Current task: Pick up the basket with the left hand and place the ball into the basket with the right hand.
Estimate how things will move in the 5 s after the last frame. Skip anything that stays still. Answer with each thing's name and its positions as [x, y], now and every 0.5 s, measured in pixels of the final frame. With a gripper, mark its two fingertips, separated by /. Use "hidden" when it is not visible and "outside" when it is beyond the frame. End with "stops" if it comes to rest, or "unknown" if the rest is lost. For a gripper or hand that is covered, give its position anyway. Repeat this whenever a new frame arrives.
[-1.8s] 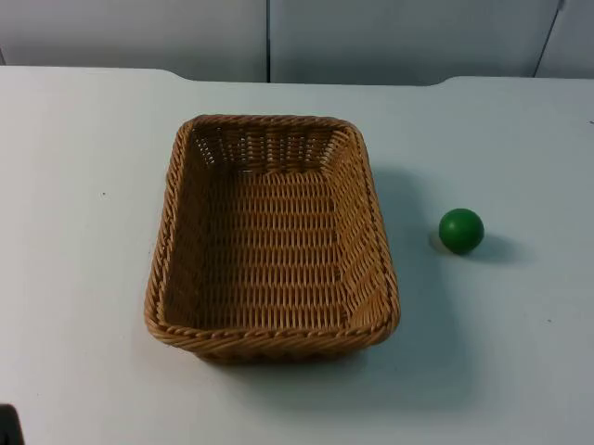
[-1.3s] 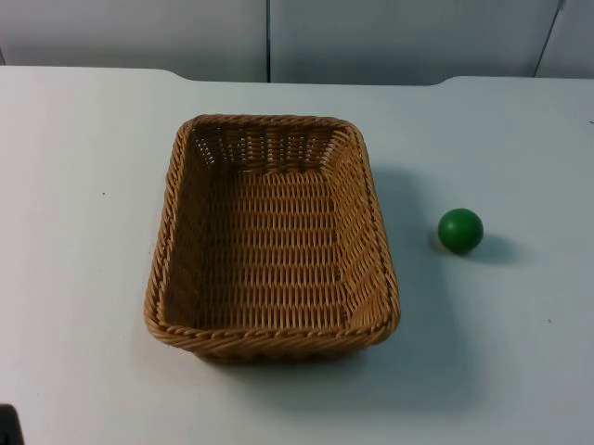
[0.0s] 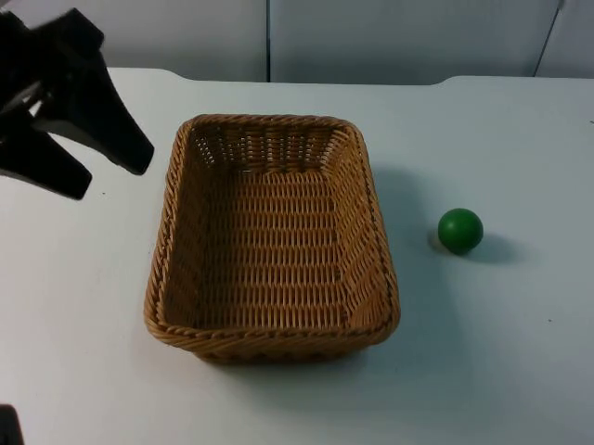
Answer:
brown wicker basket: [272, 237] [272, 237] [272, 237] [272, 237] [260, 217] [249, 197] [229, 185] [210, 174] [202, 169] stops
robot's left gripper: [94, 189]/[146, 168] [122, 194]/[170, 176] [132, 223]/[177, 208] [172, 246]/[214, 231] [192, 234]/[201, 230] [181, 186]/[190, 183] [136, 171]/[144, 165] stops

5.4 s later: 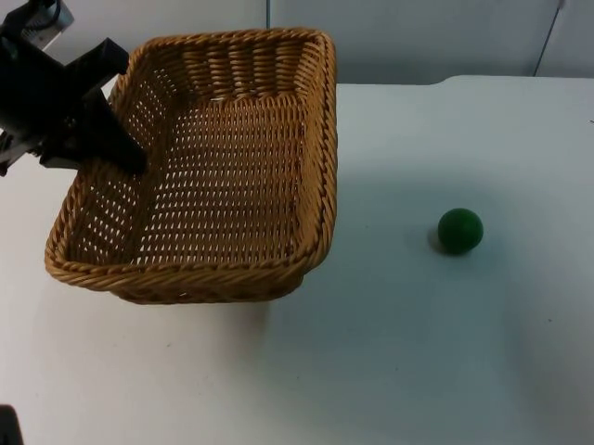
robot's right gripper: outside [565, 181]/outside [474, 215]/[546, 192] [436, 228]/[504, 204] [424, 264]/[488, 238] [420, 265]/[484, 240] [414, 252]/[478, 228] [430, 245]/[463, 235] [431, 58]/[467, 43] [301, 6]/outside [224, 118]/[259, 95]

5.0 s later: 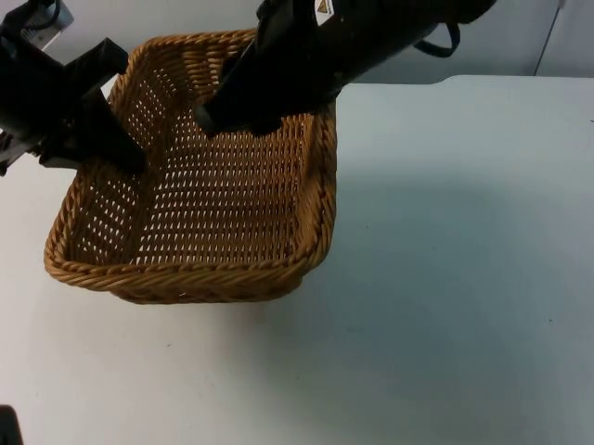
brown wicker basket: [202, 169] [202, 169] [201, 169] [201, 169] [201, 169] [201, 169] [201, 169] [202, 166] [206, 168] [215, 195] [202, 223]
green ball: hidden hidden hidden hidden [211, 158] [211, 158] [211, 158] [211, 155] [213, 158] [221, 187] [222, 219]
robot's left gripper: [136, 173]/[144, 167] [136, 173]/[144, 167] [136, 173]/[144, 167] [135, 172]/[143, 167] [135, 172]/[143, 166] [134, 172]/[142, 166] [134, 172]/[142, 166] [134, 171]/[142, 166] [137, 164]/[144, 159] [145, 204]/[153, 199] [137, 225]/[146, 221]
robot's right gripper: [224, 118]/[259, 95] [196, 121]/[231, 95] [177, 112]/[213, 89] [187, 153]/[221, 129] [180, 155]/[223, 128] [174, 47]/[223, 22] outside outside outside outside outside

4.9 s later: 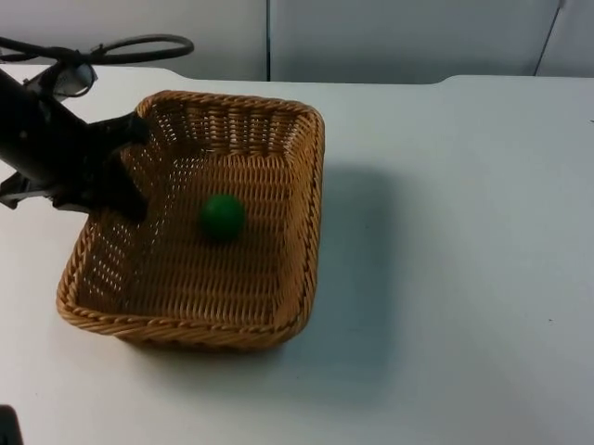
brown wicker basket: [201, 222] [205, 231] [209, 241] stops
green ball: [222, 218] [224, 226] [226, 234] [230, 238] stops
robot's left gripper: [137, 218]/[145, 215] [145, 245]/[154, 241] [132, 261]/[173, 238] [130, 242]/[171, 220] [96, 205]/[141, 190] [115, 111]/[116, 110] outside outside stops

